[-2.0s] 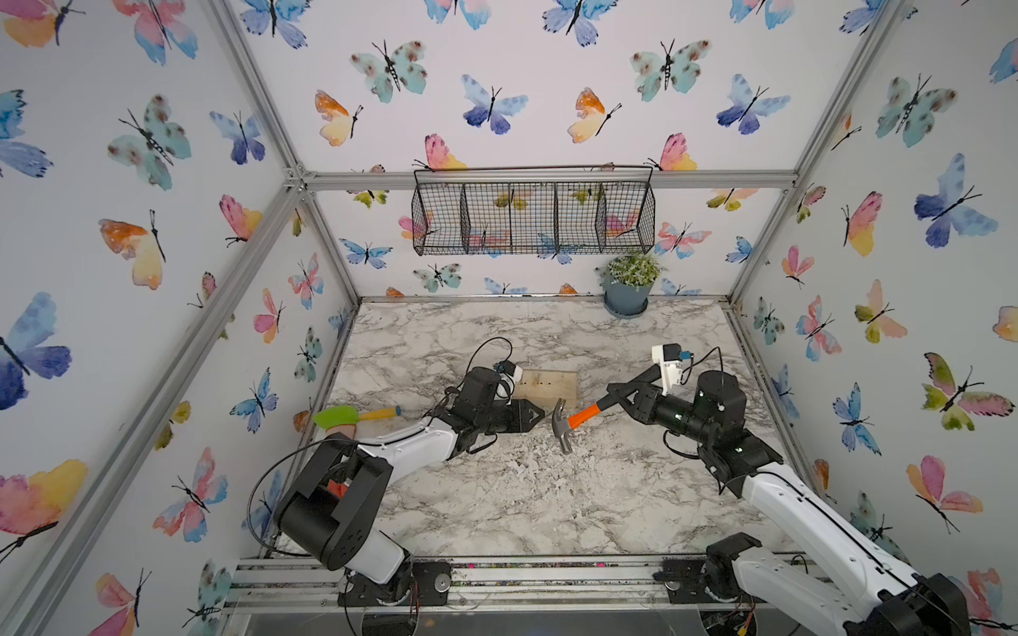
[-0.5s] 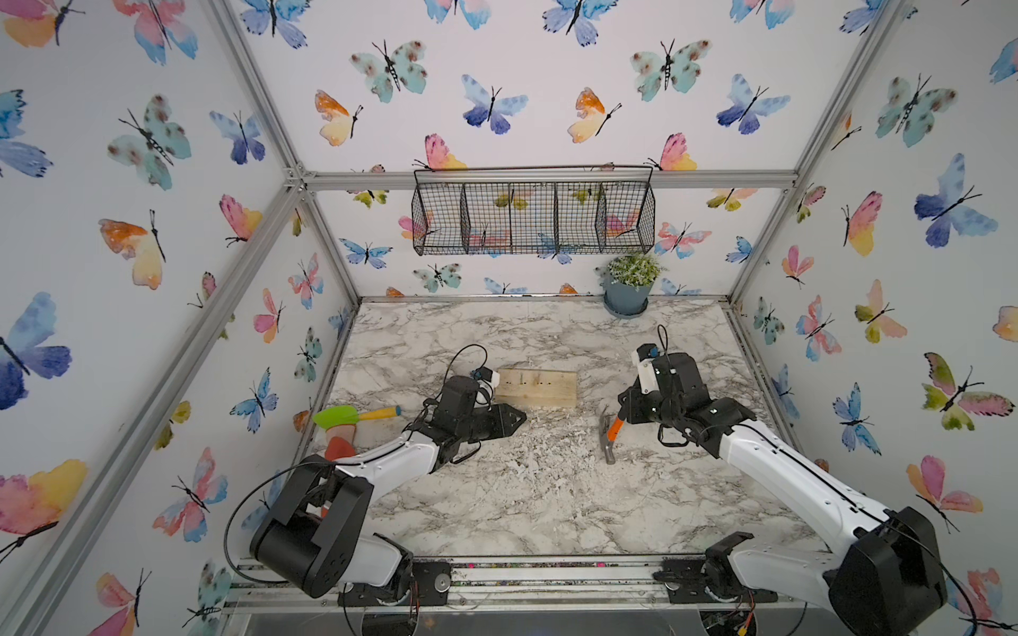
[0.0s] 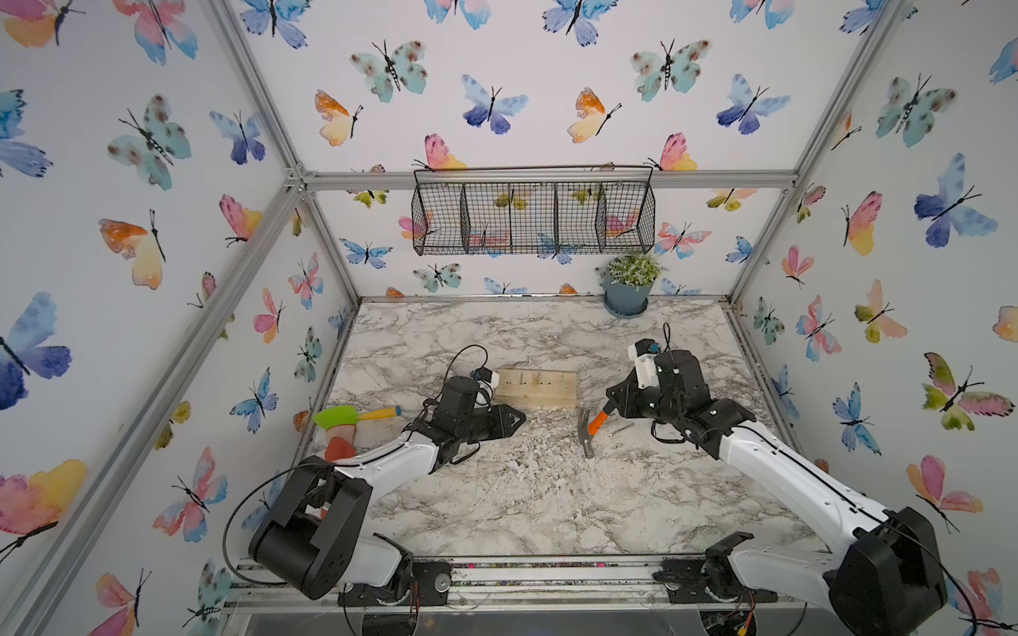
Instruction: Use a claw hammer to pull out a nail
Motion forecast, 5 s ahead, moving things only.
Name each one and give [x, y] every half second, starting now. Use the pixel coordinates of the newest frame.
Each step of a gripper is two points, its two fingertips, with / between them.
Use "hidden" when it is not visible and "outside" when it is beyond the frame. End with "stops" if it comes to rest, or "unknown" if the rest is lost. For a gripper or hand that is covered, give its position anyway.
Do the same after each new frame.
claw hammer with orange and black handle: [606, 410] [614, 402] [608, 401] [605, 399] [604, 397] [601, 390] [594, 384] [586, 379] [581, 380] [575, 380] [570, 379]
robot's left gripper: [514, 420]/[525, 418] [489, 396]/[506, 392] [483, 361]/[500, 355] [491, 366]/[506, 363] [491, 380]/[505, 378] [482, 373]/[499, 370] [495, 394]/[506, 391] [516, 399]/[523, 398] stops
robot's right gripper: [609, 389]/[614, 389] [615, 381]/[621, 381] [610, 381]/[616, 381] [609, 379]/[615, 378] [606, 381]/[611, 380] [601, 367]/[607, 366] [594, 361]/[600, 360] [582, 358]/[587, 356] [575, 361]/[581, 359] [565, 360]/[570, 357] [563, 357]/[568, 354]

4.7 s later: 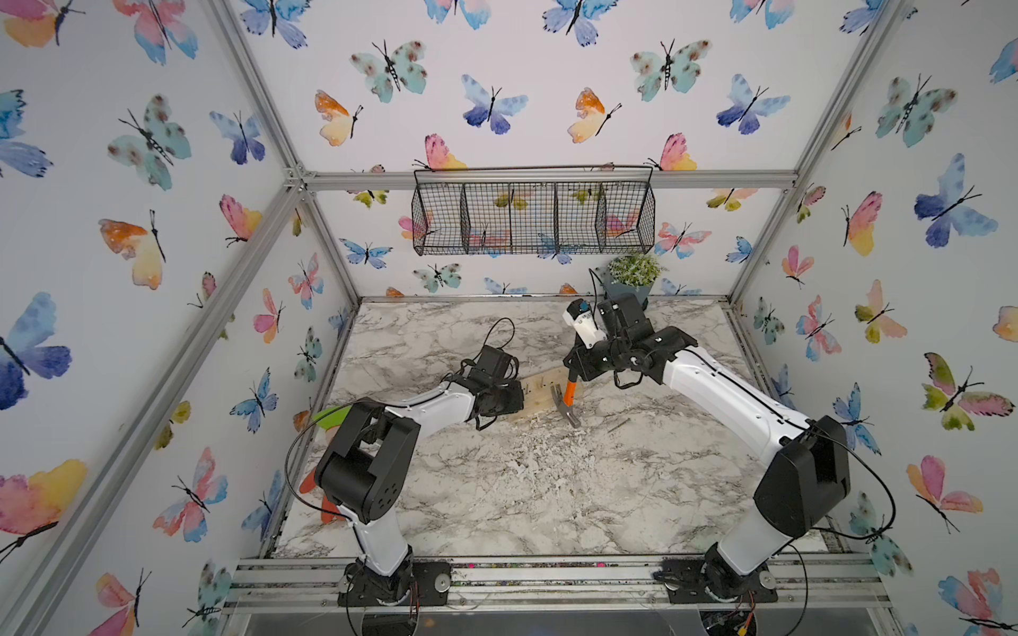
claw hammer with orange and black handle: [573, 380] [568, 379] [563, 375] [557, 371] [554, 368] [552, 367] [554, 368] [559, 377] stops
robot's right gripper: [565, 360]/[571, 357] [560, 356]/[565, 353] [553, 352]/[558, 349] [547, 349]/[552, 346] [544, 346]/[549, 343] [544, 344]/[549, 342] [546, 343]/[551, 340] [553, 358]/[558, 354] [555, 359]/[560, 355] stops

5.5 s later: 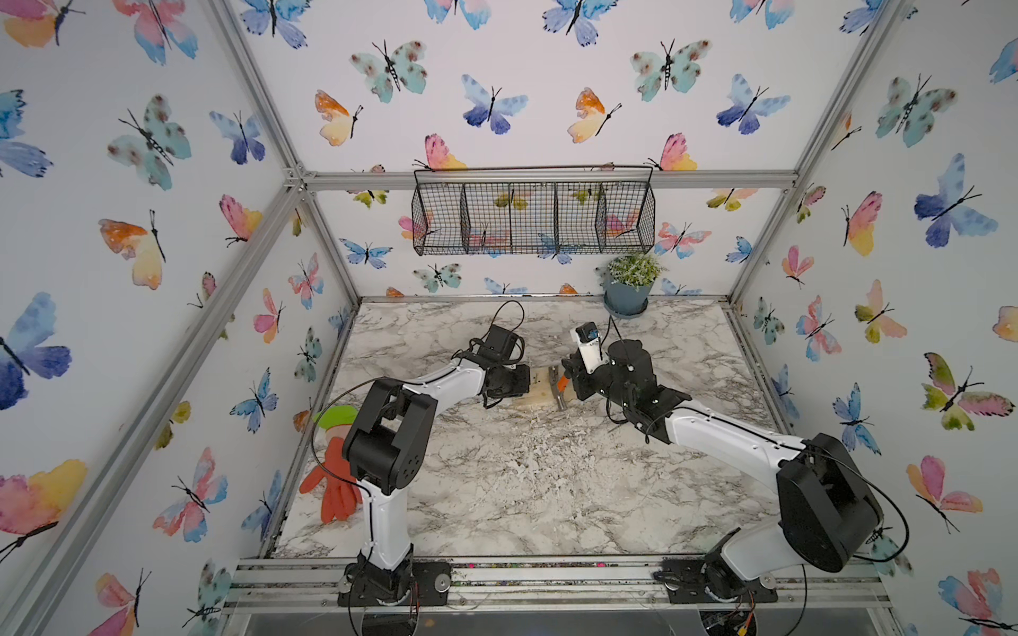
robot's left gripper: [523, 397]/[524, 396] [523, 396]/[525, 396] [523, 396]/[525, 396] [524, 397]/[525, 396] [528, 395]/[530, 394] [529, 395]/[531, 394] [529, 394]/[530, 393] [520, 385]/[523, 384] [504, 378]/[510, 378] [506, 377]/[513, 377] [515, 378]/[522, 377]

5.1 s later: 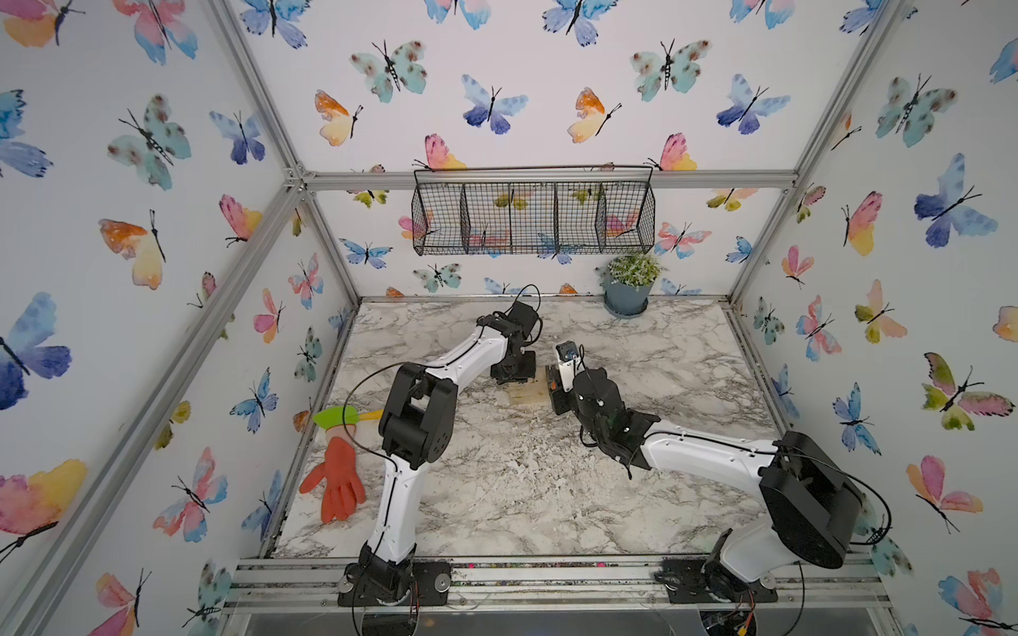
claw hammer with orange and black handle: [557, 386] [557, 386] [559, 393] [559, 395] [559, 396] [563, 399] [569, 403] [573, 405] [574, 410] [571, 393] [577, 390]
robot's left gripper: [515, 379]/[523, 378] [518, 376]/[525, 375] [519, 381]/[524, 381] [519, 382]/[524, 382] [521, 382]/[525, 382] [523, 382]/[526, 382] [527, 380]/[531, 381] [532, 380]/[535, 380] stops
robot's right gripper: [551, 368]/[557, 365] [551, 368]/[558, 365] [554, 372]/[560, 369] [554, 376]/[561, 373] [552, 373]/[558, 369] [561, 380]/[568, 377] [572, 383]/[579, 381] [574, 388]/[581, 386] [576, 395]/[583, 394] [567, 371]/[574, 369] [580, 368]/[588, 365]

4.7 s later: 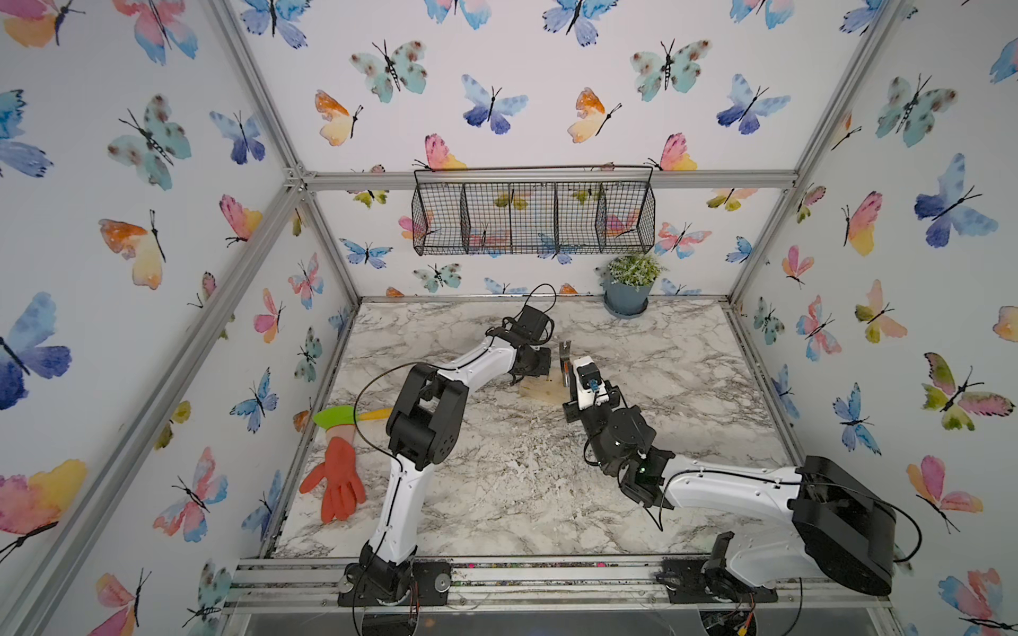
claw hammer with orange and black handle: [569, 382] [583, 395] [594, 404] [602, 395] [618, 392] [626, 391] [626, 385] [625, 381] [616, 389] [612, 398] [611, 397]
robot's left gripper: [536, 377]/[539, 378] [536, 371]/[547, 372] [516, 373]/[534, 374] [499, 381]/[521, 381] [510, 410]/[528, 408] [530, 409]/[548, 408] [500, 379]/[519, 374] [509, 373]/[527, 368] [516, 384]/[531, 380] stops
robot's right gripper: [570, 362]/[578, 359] [591, 370]/[598, 368] [596, 387]/[603, 384] [601, 379]/[608, 377] [624, 379]/[631, 378] [648, 379]/[654, 379] [645, 374]/[651, 374] [630, 359]/[636, 358] [618, 363]/[624, 361] [607, 377]/[614, 375] [610, 371]/[617, 370]

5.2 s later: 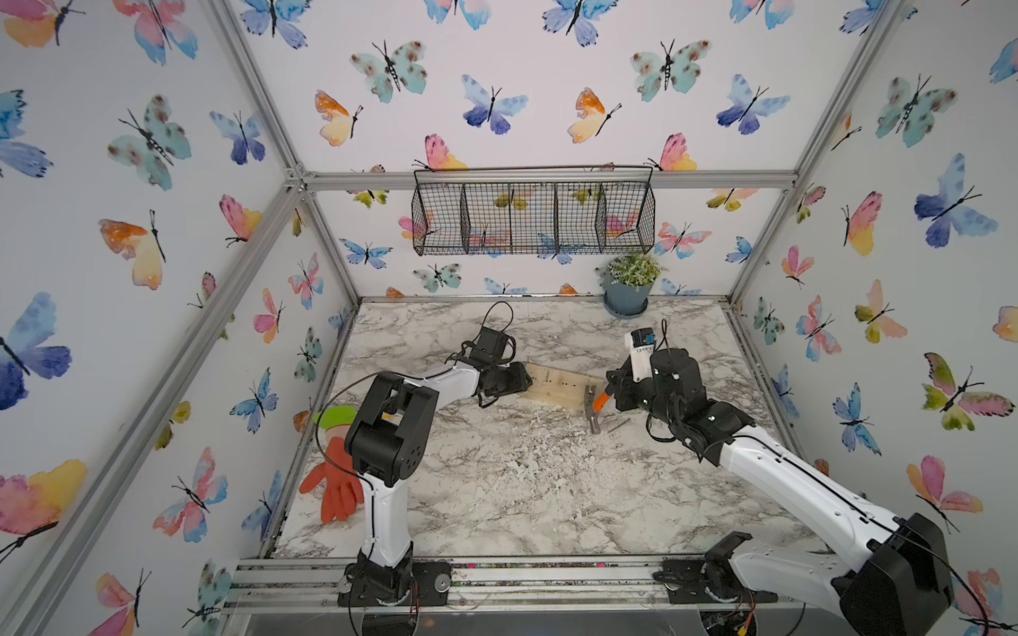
claw hammer with orange and black handle: [609, 394] [610, 389] [617, 380] [626, 377] [633, 374] [641, 368] [644, 368] [645, 369] [635, 369] [629, 372] [625, 374]
robot's left gripper: [515, 385]/[530, 382] [515, 385]/[530, 382] [515, 385]/[530, 382] [515, 385]/[530, 382] [514, 385]/[529, 381] [514, 385]/[529, 381] [514, 385]/[529, 381] [509, 386]/[525, 382] [513, 366]/[533, 369] [546, 372]/[562, 391] [557, 378]/[567, 399]
robot's right gripper: [609, 371]/[615, 370] [615, 352]/[622, 351] [608, 358]/[614, 357] [628, 363]/[632, 366] [645, 356]/[646, 359] [661, 345]/[664, 348] [662, 355]/[666, 359] [655, 350]/[658, 353] [645, 351]/[647, 354] [638, 355]/[639, 357] [635, 354]/[637, 356]

